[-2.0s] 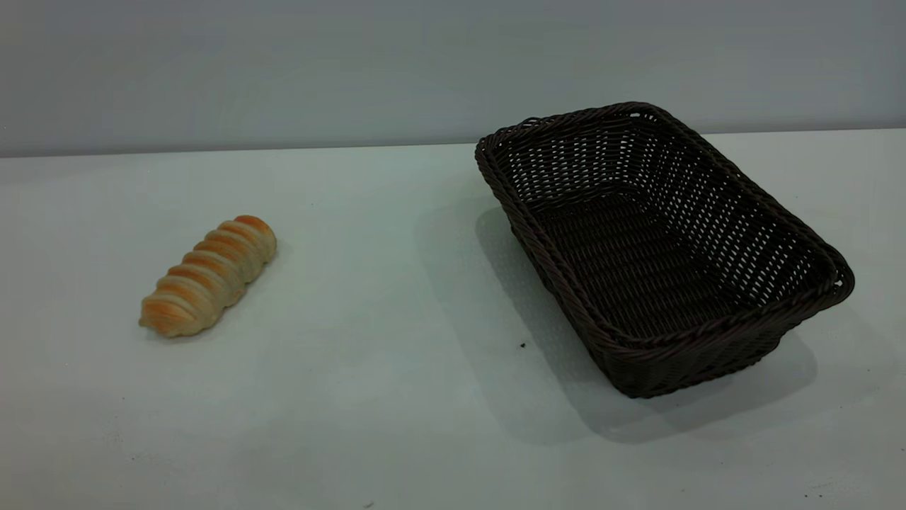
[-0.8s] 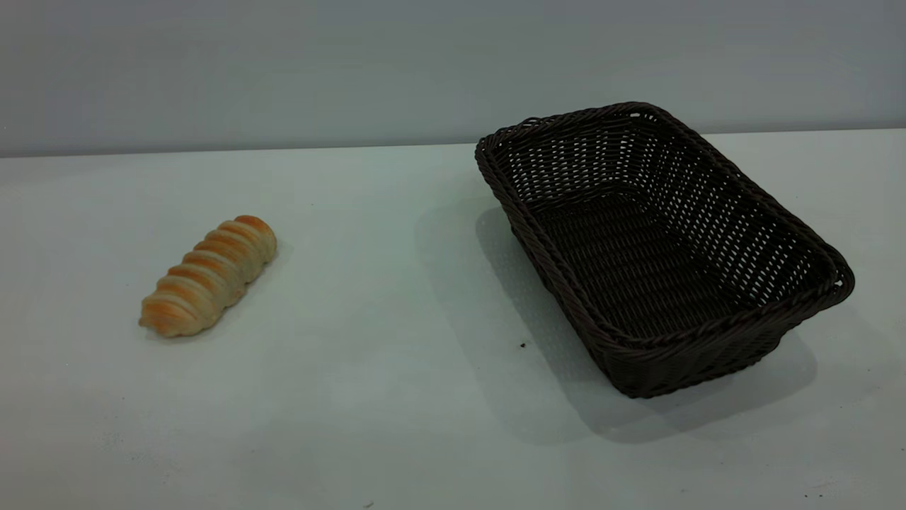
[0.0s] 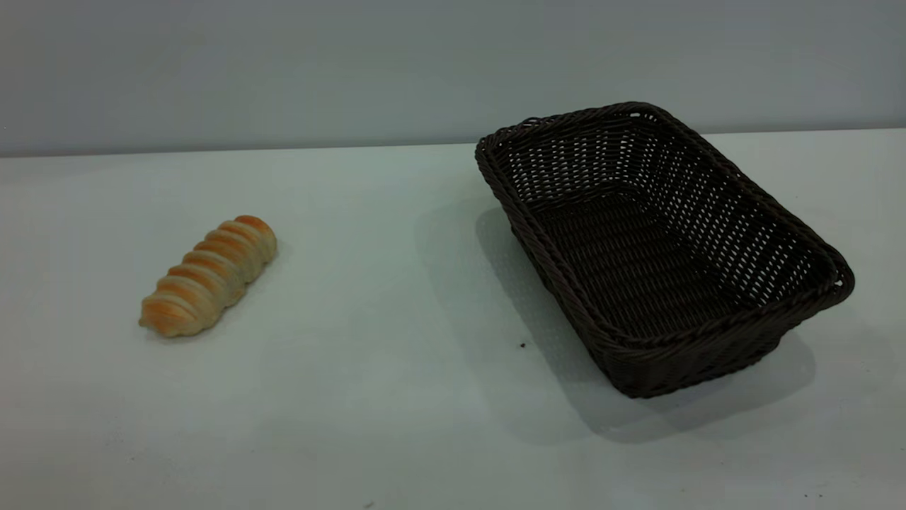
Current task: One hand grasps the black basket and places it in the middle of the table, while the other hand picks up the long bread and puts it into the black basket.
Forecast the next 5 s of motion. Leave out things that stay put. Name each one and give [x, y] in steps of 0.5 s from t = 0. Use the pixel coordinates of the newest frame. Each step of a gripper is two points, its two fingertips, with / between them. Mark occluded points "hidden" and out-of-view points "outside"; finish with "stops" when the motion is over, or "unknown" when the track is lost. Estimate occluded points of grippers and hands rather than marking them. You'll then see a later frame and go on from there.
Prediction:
black wicker basket: [660, 251] [660, 251] [660, 251] [660, 251] [660, 251] [658, 248] [624, 251] [528, 270] [507, 265] [457, 281] [407, 298]
robot's right gripper: outside outside outside [871, 269]/outside [780, 280]/[831, 324] [736, 325]/[781, 365] [723, 325]/[755, 353] [657, 308]/[690, 323] [644, 246]/[670, 247] [563, 290]/[587, 290] [554, 286]/[578, 285]

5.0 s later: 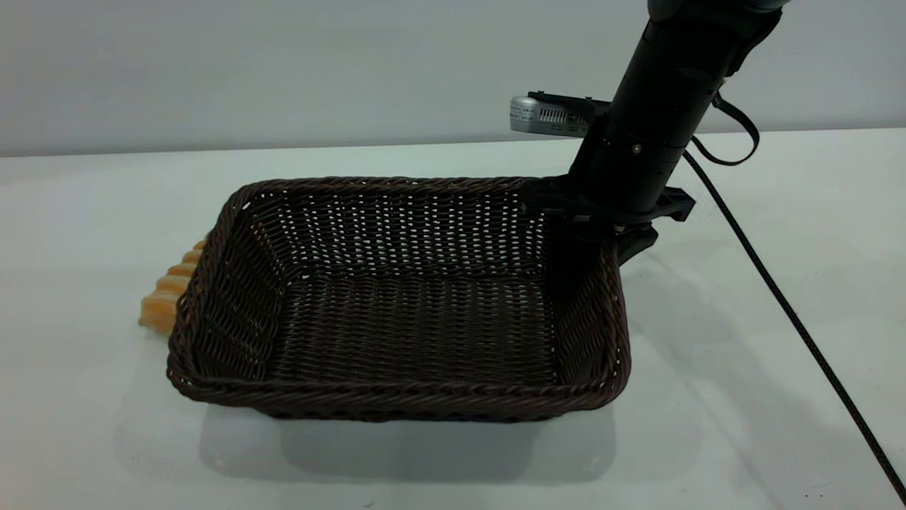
long ridged bread: [208, 276] [208, 276] [208, 276] [208, 276] [208, 276] [208, 276] [208, 276] [208, 276] [205, 276] [201, 250] [202, 72]
robot's left gripper: outside outside outside outside outside outside outside/[13, 186] [125, 198]/[167, 208] [173, 262]/[209, 273] [179, 280]/[188, 283] [181, 75]/[185, 77]
robot's right gripper: [554, 286]/[579, 285] [563, 281]/[598, 278] [579, 224]/[626, 227] [677, 161]/[725, 144] [713, 29]/[769, 9] outside outside outside outside outside outside

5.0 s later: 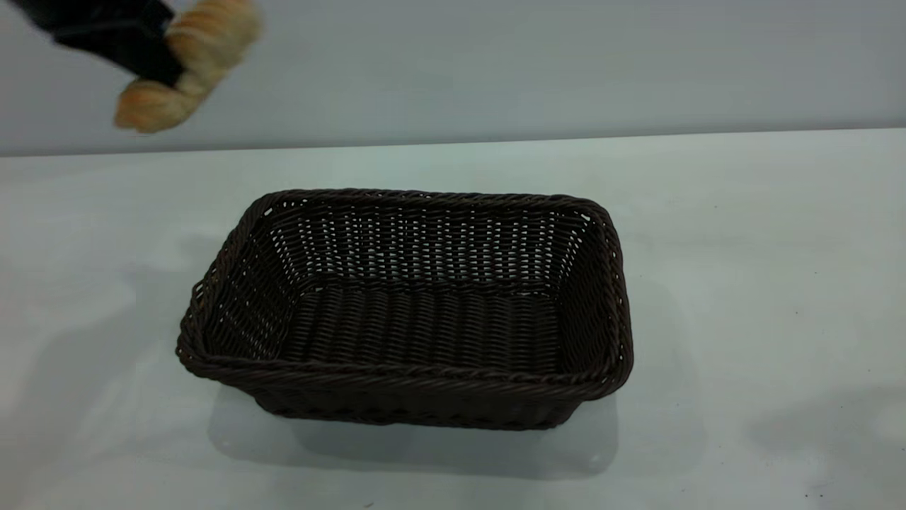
long ridged bread: [190, 62] [333, 182] [339, 330] stops
robot's left gripper: [166, 74]/[171, 75] [297, 182]/[300, 186] [290, 218]/[314, 238] outside outside outside outside outside outside outside outside

